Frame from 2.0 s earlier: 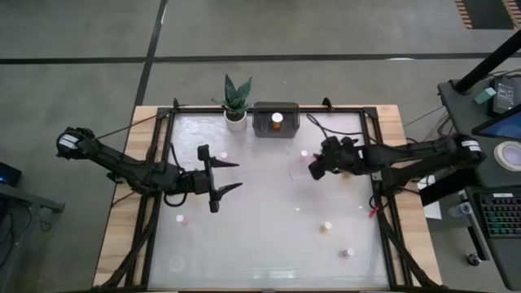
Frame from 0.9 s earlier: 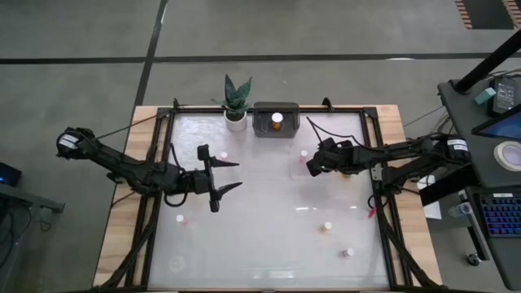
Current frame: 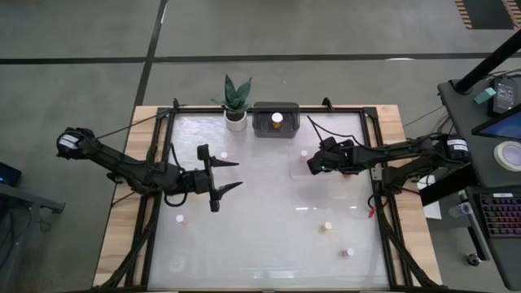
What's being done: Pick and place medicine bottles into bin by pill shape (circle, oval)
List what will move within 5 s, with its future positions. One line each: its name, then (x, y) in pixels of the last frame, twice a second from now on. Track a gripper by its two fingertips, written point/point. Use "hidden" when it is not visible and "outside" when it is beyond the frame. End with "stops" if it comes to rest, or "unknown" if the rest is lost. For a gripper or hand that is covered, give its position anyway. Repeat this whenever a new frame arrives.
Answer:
robot's left gripper: (239, 165)/(242, 181) (241, 166)/(243, 182) (245, 170)/(248, 186) (246, 164)/(251, 178) (245, 169)/(250, 181) (208, 172)/(217, 179) (181, 176)/(192, 182) (180, 177)/(192, 183) (179, 178)/(192, 184) (181, 178)/(193, 184) (183, 180)/(192, 184)
robot's right gripper: (318, 153)/(326, 149) (319, 150)/(327, 146) (315, 152)/(321, 145) (308, 161)/(313, 152) (303, 184)/(303, 173) stops

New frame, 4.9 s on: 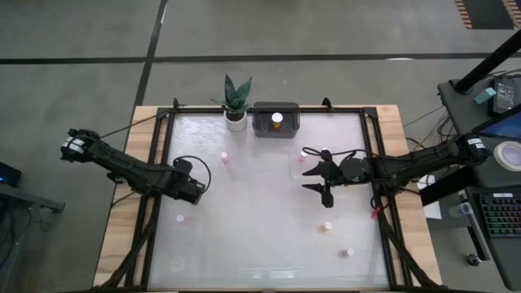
robot's left gripper: (182, 179)/(191, 183) (199, 180)/(207, 186) (238, 179)/(242, 190) (267, 141)/(270, 152) (267, 109)/(272, 117) (263, 105)/(269, 112) (262, 106)/(267, 113) (262, 108)/(267, 115) (263, 110)/(269, 119) stops
robot's right gripper: (302, 185)/(302, 175) (303, 186)/(303, 176) (306, 187)/(306, 176) (314, 180)/(313, 170) stops

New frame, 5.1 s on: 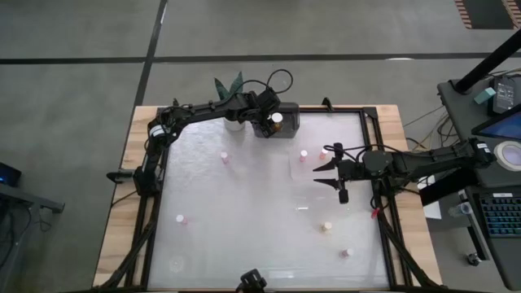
robot's left gripper: (262, 111)/(268, 120) (262, 112)/(268, 120) (262, 111)/(268, 121) (262, 111)/(268, 121) (268, 115)/(274, 125) (282, 140)/(284, 154) (276, 166)/(276, 181) (261, 165)/(262, 180) (247, 161)/(250, 176) (244, 164)/(246, 179) (244, 164)/(246, 179)
robot's right gripper: (314, 179)/(313, 171) (314, 179)/(313, 171) (314, 180)/(313, 172) (314, 180)/(313, 172) (314, 180)/(313, 172) (314, 178)/(313, 170) (312, 176)/(313, 170) (309, 196)/(308, 190) (319, 210)/(322, 205) (330, 223)/(336, 218) (327, 228)/(337, 219)

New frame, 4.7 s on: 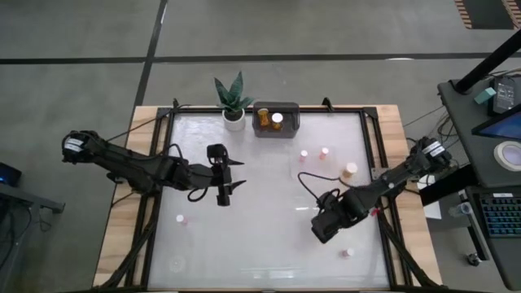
robot's left gripper: (244, 164)/(246, 179) (244, 164)/(246, 179) (242, 164)/(244, 179) (236, 160)/(239, 175) (230, 156)/(234, 171) stops
robot's right gripper: (330, 228)/(338, 222) (324, 230)/(334, 221) (324, 231)/(332, 223) (324, 231)/(330, 225) (324, 231)/(328, 227) (310, 221)/(314, 217) (305, 186)/(308, 181) (313, 162)/(315, 158) (315, 158)/(318, 155) (313, 162)/(317, 159) (313, 163)/(318, 158)

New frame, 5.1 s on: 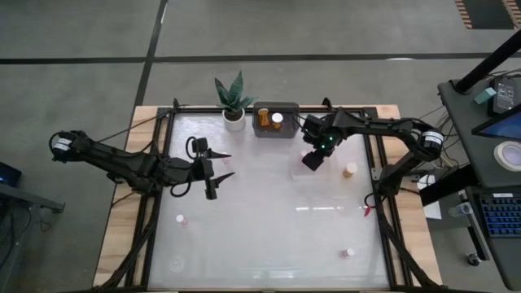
robot's right gripper: (313, 163)/(318, 158) (312, 159)/(318, 154) (314, 167)/(320, 161) (317, 195)/(323, 189) (321, 203)/(325, 195) (300, 191)/(302, 182) (319, 164)/(325, 157) (342, 159)/(353, 154) (345, 162)/(361, 160) (344, 164)/(360, 163) (343, 166)/(359, 165)

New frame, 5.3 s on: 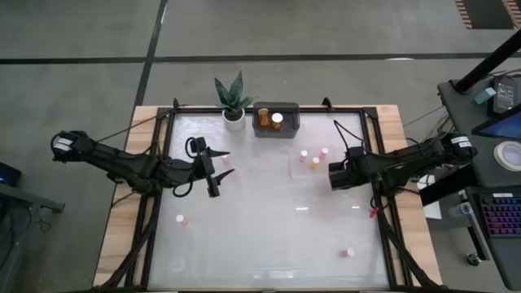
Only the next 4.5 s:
robot's right gripper: (344, 167)/(359, 166) (343, 169)/(358, 167) (343, 168)/(357, 166) (345, 167)/(355, 165) (347, 155)/(358, 152) (312, 134)/(322, 129) (291, 121)/(300, 114) (286, 115)/(294, 108) (284, 119)/(292, 112) (284, 122)/(291, 115)

